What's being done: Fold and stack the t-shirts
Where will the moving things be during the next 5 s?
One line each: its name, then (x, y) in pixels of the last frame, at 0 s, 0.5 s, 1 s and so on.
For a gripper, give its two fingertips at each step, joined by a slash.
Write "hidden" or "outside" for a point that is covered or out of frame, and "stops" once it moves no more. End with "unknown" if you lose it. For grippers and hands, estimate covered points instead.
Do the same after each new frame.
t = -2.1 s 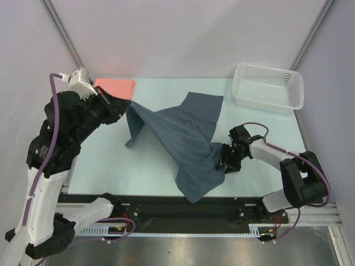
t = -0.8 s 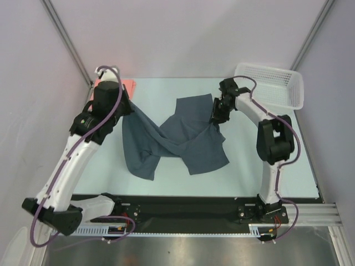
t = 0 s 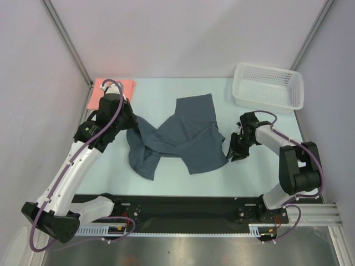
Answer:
dark blue-gray t-shirt: (179, 139) (179, 139) (178, 136) (183, 135) (192, 136) (198, 167) (192, 165) (191, 157) (191, 157) (190, 159) (190, 161)
robot's left gripper: (135, 117)/(135, 117) (136, 118)/(136, 118) (136, 118)/(136, 118) (121, 100)/(121, 100) (35, 96)/(35, 96) (47, 87)/(47, 87) (132, 91)/(132, 91) (129, 106)/(129, 106) (134, 108)/(134, 108) (131, 120)/(131, 120) (128, 121)/(128, 121)
robot's right gripper: (227, 158)/(231, 160) (225, 159)/(229, 161) (226, 158)/(226, 158) (264, 73)/(264, 73) (353, 75)/(353, 75) outside (250, 72)/(250, 72) (239, 89)/(239, 89) (244, 102)/(244, 102) (243, 124)/(243, 124) (243, 132)/(243, 132)

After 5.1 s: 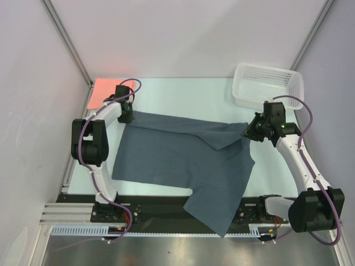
robot's left gripper: (128, 122)/(128, 122) (128, 125)/(128, 125) (127, 127)/(127, 127) (117, 128)/(131, 125) (130, 112)/(140, 109) (132, 122)/(141, 118) (140, 124)/(146, 122) (174, 139)/(179, 139) (175, 138)/(180, 137) (174, 142)/(179, 140) (172, 148)/(177, 146)
robot's right gripper: (243, 134)/(243, 134) (243, 136)/(243, 136) (243, 137)/(243, 137) (236, 160)/(245, 165) (239, 126)/(247, 130) (242, 125)/(245, 126) (248, 126)/(253, 129) (228, 133)/(237, 134) (212, 154)/(218, 153) (213, 154)/(219, 153) (215, 146)/(215, 146)

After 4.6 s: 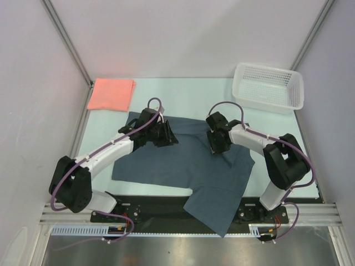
robot's left gripper: (173, 143)/(178, 142) (172, 149)/(177, 148) (189, 151)/(194, 149) (211, 143)/(216, 141) (211, 143)/(216, 140) (211, 140)/(217, 137) (213, 140)/(215, 139) (214, 140)/(216, 139) (210, 140)/(210, 139) (203, 147)/(204, 147) (200, 151)/(201, 151)
robot's right gripper: (214, 153)/(219, 152) (215, 141)/(215, 141) (218, 124)/(227, 123) (230, 137)/(237, 139) (230, 138)/(236, 140) (231, 140)/(238, 143) (228, 146)/(233, 149) (229, 147)/(234, 151) (232, 148)/(232, 148) (237, 155)/(237, 155) (238, 158)/(238, 158)

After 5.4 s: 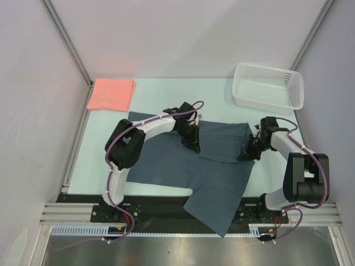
robot's left gripper: (199, 152)/(200, 152) (163, 120)/(166, 119) (139, 113)/(146, 109) (141, 124)/(147, 121) (143, 125)/(149, 121) (144, 124)/(149, 120) (122, 143)/(127, 137) (112, 180)/(115, 176) (114, 183)/(118, 174) (117, 176)/(118, 175) (117, 176)/(117, 176)
robot's right gripper: (238, 159)/(238, 159) (243, 144)/(252, 150) (244, 123)/(259, 131) (244, 127)/(256, 134) (247, 126)/(251, 128) (250, 119)/(250, 120) (250, 118)/(268, 123) (222, 145)/(238, 150) (224, 149)/(241, 154) (230, 168)/(243, 175) (233, 195)/(244, 200)

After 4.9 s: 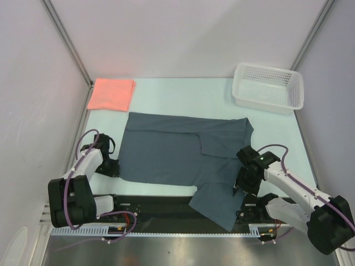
dark blue-gray t-shirt: (192, 158) (192, 158) (192, 158) (191, 156) (190, 145) (189, 141) stops
robot's left gripper: (117, 176)/(117, 176) (117, 176)/(117, 176) (117, 176)/(117, 176) (114, 177)/(114, 177) (113, 160)/(113, 160) (118, 143)/(118, 143) (122, 135)/(122, 135) (122, 136)/(122, 136) (111, 133)/(124, 124) (128, 138)/(130, 137) (123, 146)/(124, 145)
robot's right gripper: (234, 195)/(243, 200) (234, 196)/(243, 202) (234, 196)/(236, 197) (238, 188)/(238, 188) (241, 156)/(241, 156) (241, 143)/(241, 143) (240, 142)/(240, 142) (240, 140)/(240, 140) (244, 122)/(254, 127) (193, 146)/(195, 146) (189, 144)/(191, 145)

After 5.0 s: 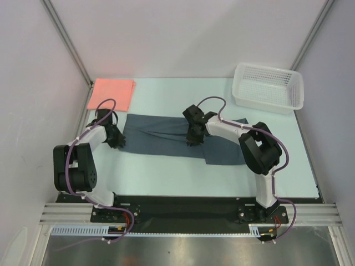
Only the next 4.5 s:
robot's left gripper: (123, 146)/(124, 145) (120, 149)/(122, 148) (116, 153)/(117, 151) (146, 147)/(153, 145) (202, 164)/(209, 165) (204, 163)/(213, 164) (205, 161)/(213, 161) (206, 161)/(209, 162) (205, 159)/(205, 159) (206, 140)/(206, 140)
robot's right gripper: (189, 144)/(191, 145) (189, 141)/(192, 141) (196, 124)/(203, 125) (237, 159)/(249, 167) (237, 156)/(247, 166) (237, 160)/(244, 167) (240, 160)/(244, 165) (241, 160)/(243, 162) (241, 160)/(241, 160) (241, 147)/(241, 147)

